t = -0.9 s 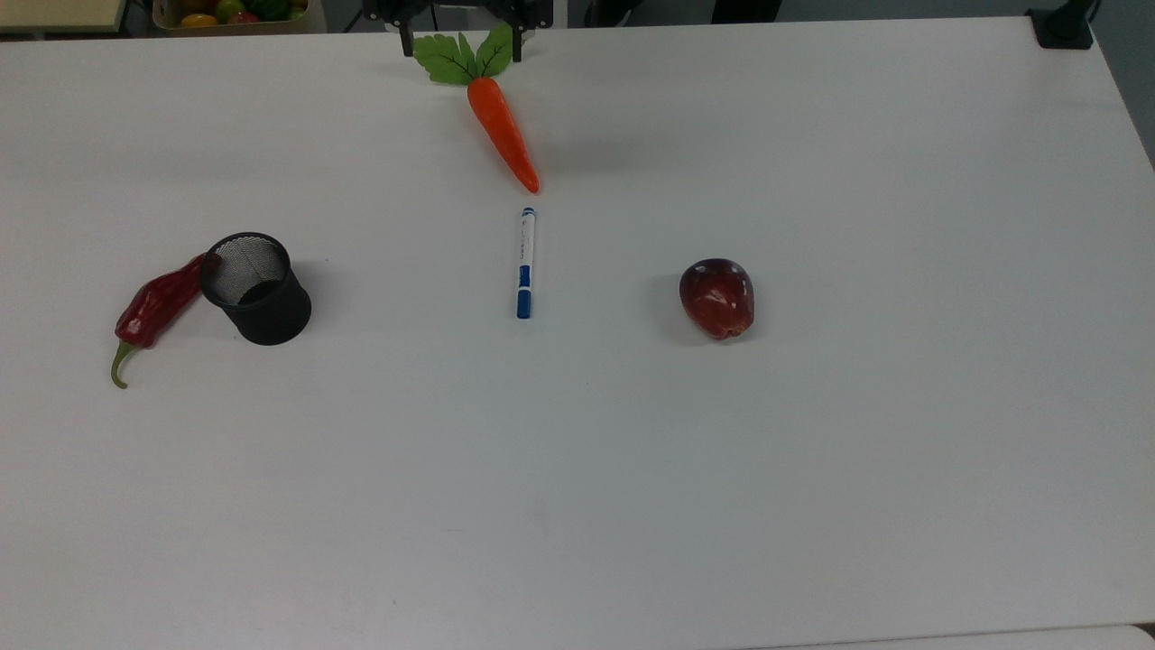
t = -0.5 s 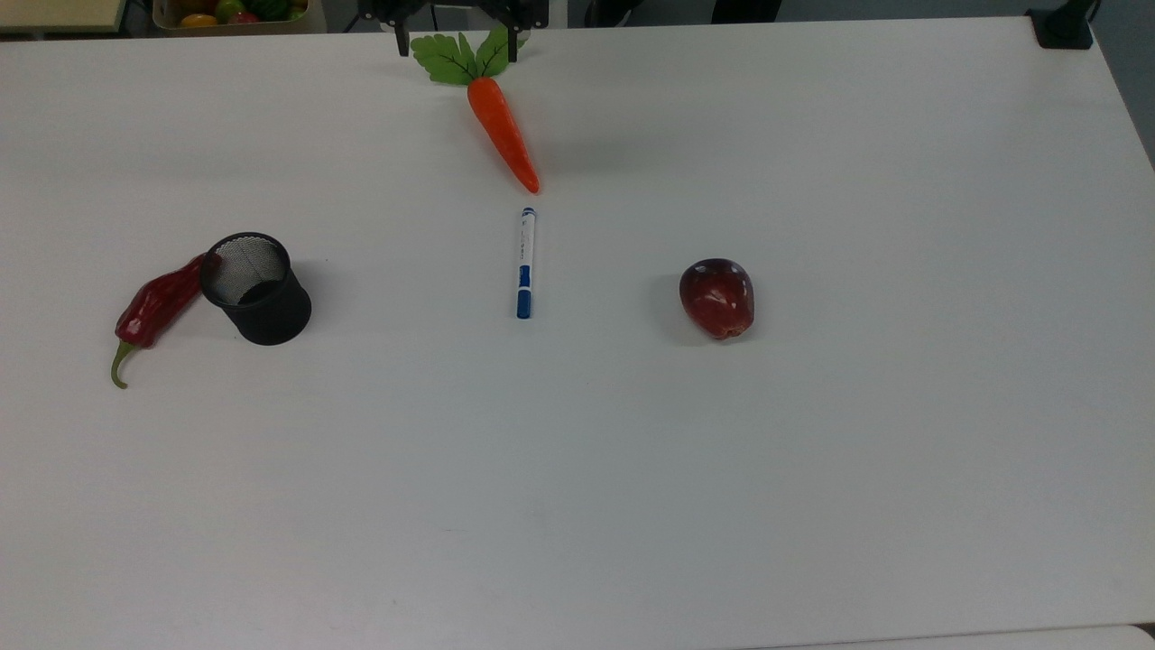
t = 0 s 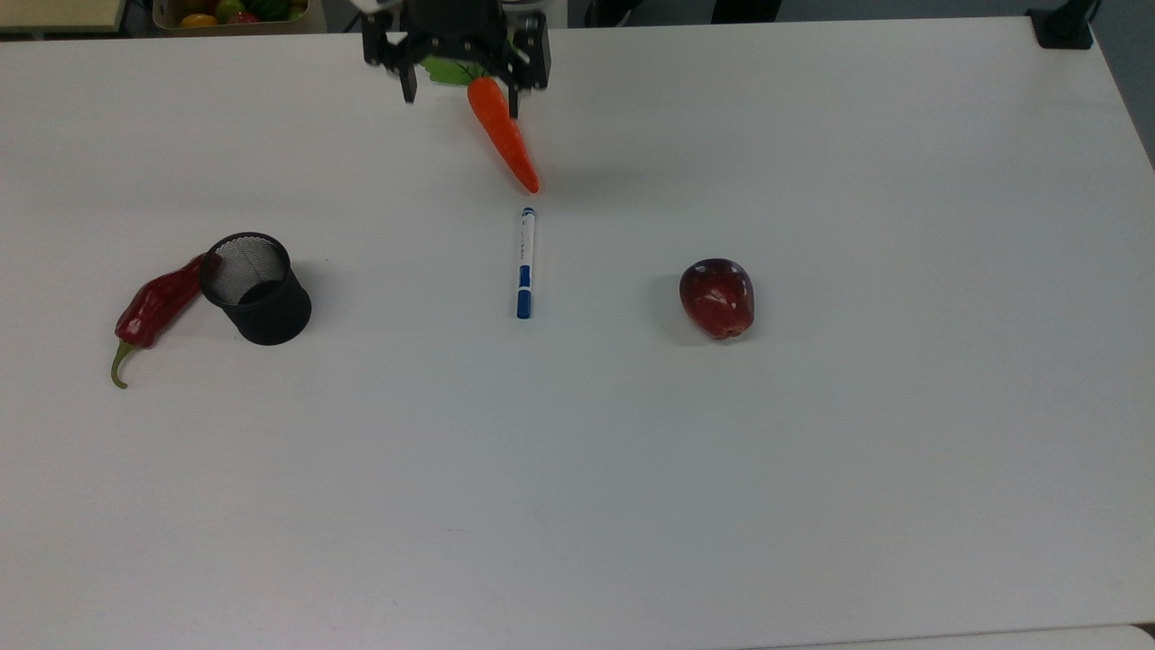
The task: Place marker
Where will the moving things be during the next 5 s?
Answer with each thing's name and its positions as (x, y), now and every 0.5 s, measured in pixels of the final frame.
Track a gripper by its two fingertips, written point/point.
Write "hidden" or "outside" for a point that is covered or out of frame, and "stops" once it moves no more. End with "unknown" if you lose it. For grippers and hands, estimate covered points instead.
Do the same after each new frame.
blue and white marker: (525, 264) (525, 264) (525, 264) (525, 264) (525, 264) (525, 263) (523, 255) (522, 230) (491, 208) (402, 199) (291, 231)
black two-finger gripper: (410, 101)/(514, 117) (428, 209)/(519, 223) (447, 261)/(533, 274) (484, 287)/(550, 296) (513, 296)/(536, 300) (514, 298)/(532, 301) (511, 289)/(531, 293) (506, 263)/(528, 267) (469, 241)/(492, 246) (375, 230)/(397, 237) (257, 257)/(277, 267)

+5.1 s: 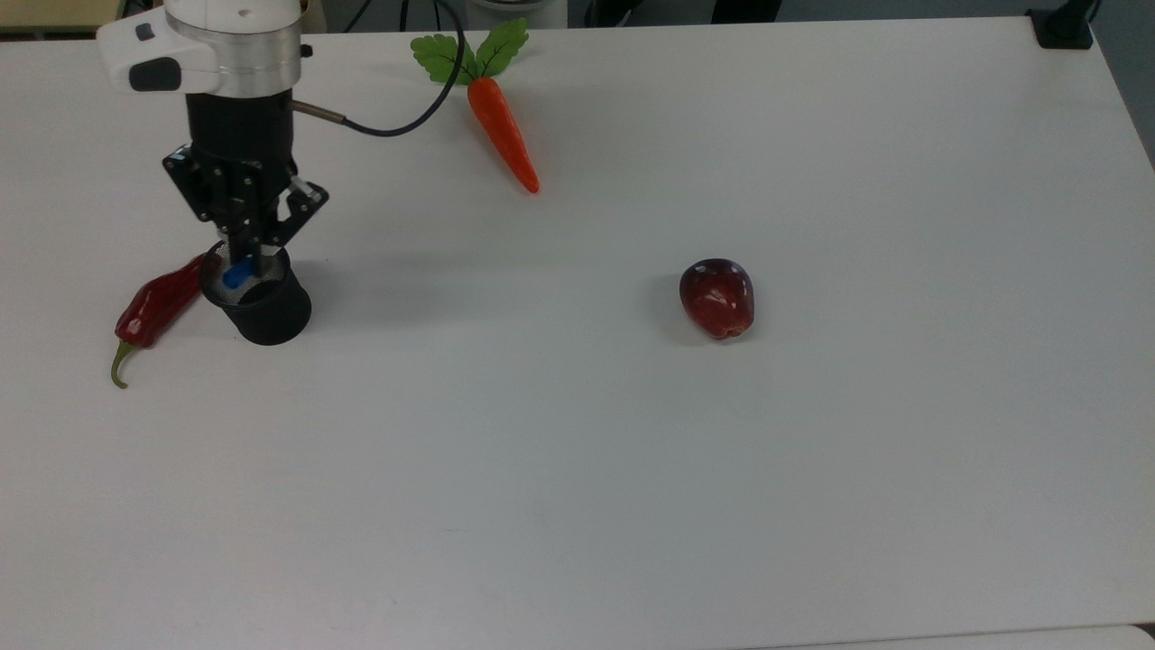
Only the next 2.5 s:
blue and white marker: (272, 238) (215, 285) (222, 293) (242, 292) stops
black two-finger gripper: (236, 264)/(256, 274) (179, 298)/(198, 311) (186, 306)/(204, 318) (179, 303)/(204, 318) (177, 282)/(259, 313) (303, 227)/(404, 252)

